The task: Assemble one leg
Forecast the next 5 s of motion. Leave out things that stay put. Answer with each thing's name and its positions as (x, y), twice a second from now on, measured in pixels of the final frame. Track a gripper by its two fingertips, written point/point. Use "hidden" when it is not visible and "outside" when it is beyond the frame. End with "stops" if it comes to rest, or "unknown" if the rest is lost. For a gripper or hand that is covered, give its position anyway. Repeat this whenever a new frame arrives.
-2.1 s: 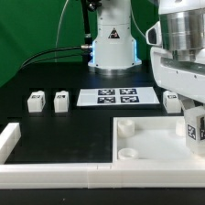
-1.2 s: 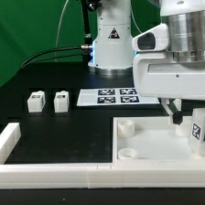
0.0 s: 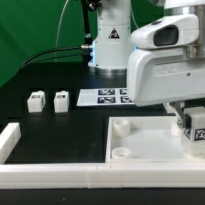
white tagged table leg: (196, 133) (197, 133) (199, 133) stops
white square tabletop: (158, 142) (158, 142) (163, 142) stops
gripper: (186, 128)/outside (189, 127)/outside (189, 126)/outside (194, 123)/outside (196, 123)/(203, 129) (187, 121)/outside (179, 125)/outside (181, 127)/outside (192, 127)/outside (192, 127)/outside (197, 125)/outside

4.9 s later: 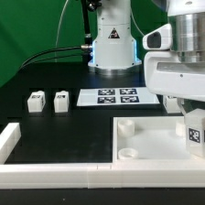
gripper: (195, 125)/outside (203, 125)/outside (200, 124)/outside (187, 126)/outside (187, 128)/outside (194, 129)/outside (196, 129)/outside (193, 127)/outside (193, 126)/outside (198, 125)/outside (193, 122)/outside

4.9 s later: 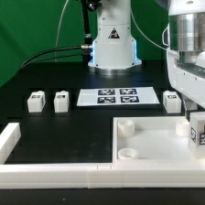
gripper: (194, 122)/outside (185, 123)/outside (180, 126)/outside (177, 128)/outside (189, 128)/outside (190, 127)/outside (194, 125)/outside (200, 123)/outside (197, 121)/outside (184, 122)/outside (181, 124)/outside

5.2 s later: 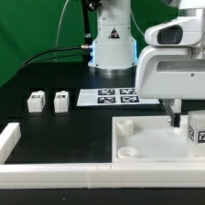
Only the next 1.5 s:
white tagged table leg: (199, 135) (199, 134) (198, 134) (190, 134)
white square tabletop: (162, 141) (162, 140) (160, 139) (156, 138)
gripper: (180, 126)/outside (190, 126)/outside (192, 126)/outside (177, 125)/(196, 129)

